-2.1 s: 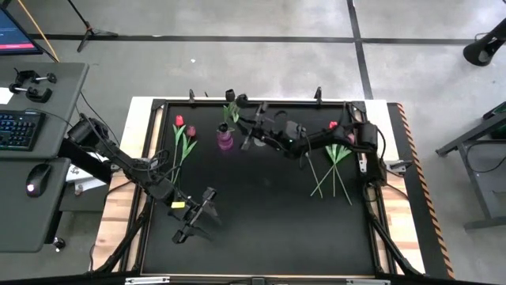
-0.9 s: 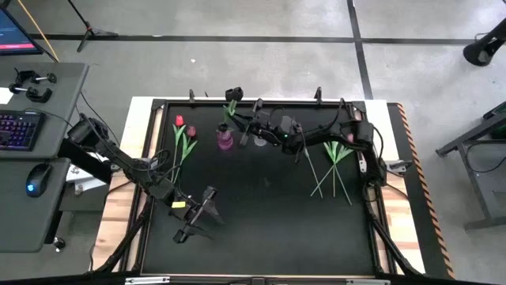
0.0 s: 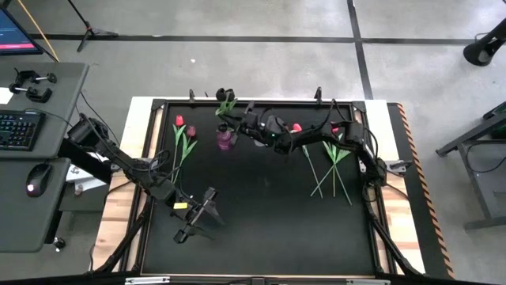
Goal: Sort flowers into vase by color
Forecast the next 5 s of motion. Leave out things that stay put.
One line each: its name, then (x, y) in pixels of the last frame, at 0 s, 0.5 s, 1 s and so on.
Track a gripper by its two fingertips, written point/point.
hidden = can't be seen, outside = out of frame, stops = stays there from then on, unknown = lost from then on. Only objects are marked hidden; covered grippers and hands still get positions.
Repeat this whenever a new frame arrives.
black tulip: (223, 110) (225, 116) (229, 121) stops
red tulip: (308, 156) (308, 156) (308, 156) (308, 156) (308, 156) (308, 156) (308, 155) (311, 152) (315, 148) (307, 119) (296, 97)
right gripper: (221, 113)/(220, 116) (225, 112)/(219, 123) (229, 113)/(222, 129) (251, 123)/(247, 139) (276, 135)/(273, 151) (303, 150)/(301, 164) (305, 143)/(305, 154) (307, 140)/(307, 147) (309, 137)/(308, 141) (305, 119)/(304, 121) (296, 104)/(294, 107)

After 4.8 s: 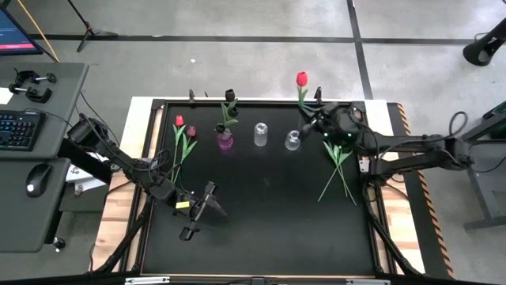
red tulip: (301, 97) (288, 97) (275, 97) (271, 99) (267, 101) (263, 104) (262, 111) (262, 119) (261, 125) stops
right gripper: (302, 105)/(300, 108) (287, 103)/(285, 106) (272, 101)/(270, 104) (269, 103)/(268, 106) (266, 105)/(265, 108) (266, 108)/(264, 112) (273, 116)/(270, 123) (280, 123)/(276, 134) (291, 131)/(286, 145) (316, 139)/(313, 153) (327, 132)/(323, 143)

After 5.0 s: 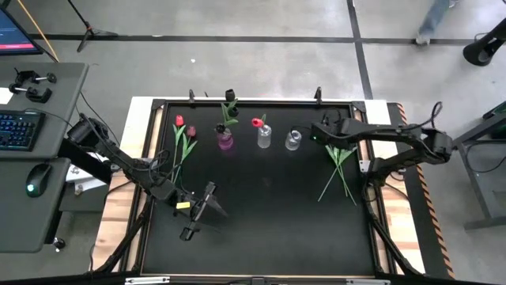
red tulip: (338, 155) (338, 155) (338, 155) (338, 155) (338, 155) (337, 155) (337, 152) (333, 138) (319, 126) (306, 113) (295, 104)
mauve tulip: (338, 165) (338, 165) (338, 165) (338, 165) (338, 165) (338, 165) (338, 163) (337, 158) (332, 161) (326, 164) (323, 166)
right gripper: (327, 132)/(323, 143) (334, 136)/(326, 143) (338, 139)/(329, 144) (338, 138)/(329, 144) (337, 139)/(330, 143) (336, 140)/(332, 143) (335, 139)/(332, 140) (331, 124)/(328, 126) (320, 113)/(318, 115) (309, 102)/(307, 104) (301, 94)/(298, 97)

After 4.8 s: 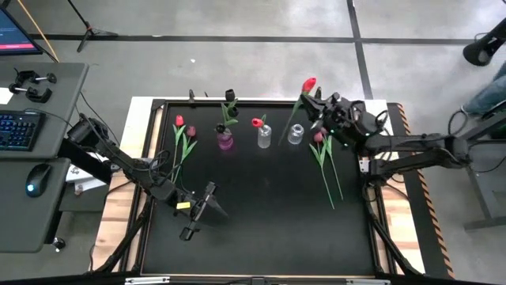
red tulip: (297, 105) (292, 102) (287, 102) (283, 105) (278, 108) (275, 110) stops
left gripper: (229, 216)/(221, 232) (229, 216)/(221, 232) (229, 216)/(221, 231) (229, 215)/(221, 231) (229, 214)/(222, 230) (229, 214)/(222, 230) (229, 214)/(222, 230) (228, 211)/(221, 227) (223, 198)/(215, 214) (213, 177)/(206, 192) (196, 148)/(193, 163)
right gripper: (303, 95)/(300, 97) (298, 93)/(295, 96) (293, 94)/(290, 96) (288, 96)/(286, 98) (283, 98)/(281, 100) (281, 100)/(274, 109) (283, 104)/(272, 118) (292, 114)/(282, 130) (295, 125)/(288, 141) (298, 131)/(292, 148) (297, 134)/(291, 151)

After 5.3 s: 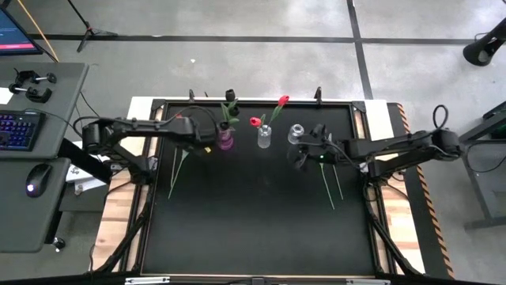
red tulip: (176, 146) (176, 146) (176, 146) (176, 146) (177, 142) (178, 132) (197, 136) (208, 157) (244, 217) (260, 182) (265, 149)
left gripper: (188, 136)/(186, 152) (184, 135)/(184, 150) (178, 135)/(183, 145) (176, 136)/(181, 140) (178, 132)/(181, 133) (179, 121)/(181, 123) (198, 131)/(198, 134) (208, 157)/(208, 160) (245, 211)/(245, 214) (261, 176)/(261, 179) (264, 143)/(265, 146)

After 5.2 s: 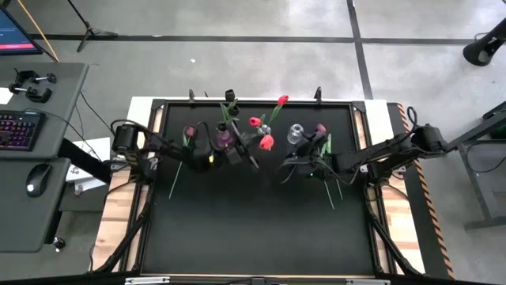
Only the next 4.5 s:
red tulip: (265, 138) (265, 129) (264, 121) (264, 124) stops
left gripper: (263, 133)/(265, 135) (262, 126)/(264, 128) (262, 120)/(264, 123) (259, 120)/(267, 128) (252, 129)/(262, 142) (256, 165)/(265, 181) (247, 187)/(250, 202) (238, 186)/(239, 202) stops
right gripper: (293, 141)/(286, 156) (293, 141)/(286, 156) (293, 141)/(286, 156) (293, 141)/(286, 156) (293, 141)/(286, 156) (293, 141)/(286, 156) (299, 140)/(294, 156) (312, 140)/(308, 155) (318, 145)/(314, 157) (319, 148)/(315, 155)

